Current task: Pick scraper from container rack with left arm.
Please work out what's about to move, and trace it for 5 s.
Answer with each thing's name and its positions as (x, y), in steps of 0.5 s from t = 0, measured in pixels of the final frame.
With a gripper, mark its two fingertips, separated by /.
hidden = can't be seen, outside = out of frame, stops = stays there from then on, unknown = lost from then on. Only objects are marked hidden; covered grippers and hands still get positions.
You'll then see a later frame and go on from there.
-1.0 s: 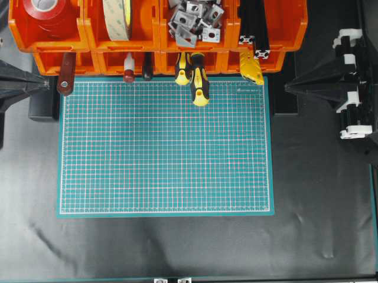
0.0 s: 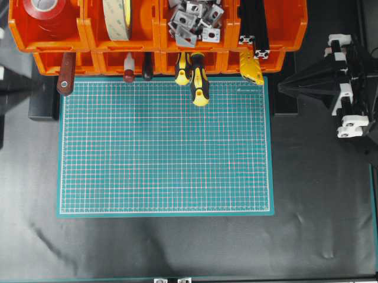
scraper with wooden handle: (69, 52) (69, 52) (69, 52) (70, 52) (70, 53) (71, 60) (69, 105) (93, 148) (137, 139) (181, 131) (188, 127)
robot's left gripper: (42, 80)/(42, 85) (44, 95)/(45, 99) (56, 100)/(58, 113) (67, 68)/(73, 110) (69, 60)/(75, 99) (73, 80)/(76, 97) (37, 105)/(42, 119) (97, 213)/(95, 224) (184, 177)/(178, 185) (183, 143)/(177, 152) (184, 139)/(178, 148)
robot's right gripper: (282, 88)/(282, 82) (282, 88)/(281, 82) (282, 88)/(281, 82) (278, 92)/(277, 87) (271, 102)/(271, 96) (267, 103)/(267, 97) (273, 101)/(273, 95) (290, 101)/(289, 95) (294, 99)/(293, 93) (294, 97)/(293, 91) (294, 87)/(293, 81)

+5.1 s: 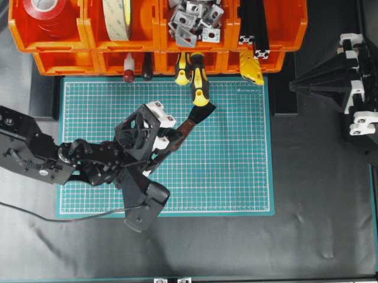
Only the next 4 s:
scraper with wooden handle: (188, 127) (188, 129) (181, 130) (171, 140) stops
robot's left gripper: (184, 136)/(178, 145) (186, 132)/(176, 152) (161, 114)/(158, 154) (128, 131)/(147, 171) (98, 119)/(111, 167) (30, 75)/(34, 128) outside outside outside
robot's right gripper: (294, 86)/(293, 80) (297, 87)/(296, 82) (299, 87)/(299, 82) (304, 88)/(304, 82) (311, 83)/(310, 77) (315, 83)/(314, 77) (321, 77)/(321, 71) stops

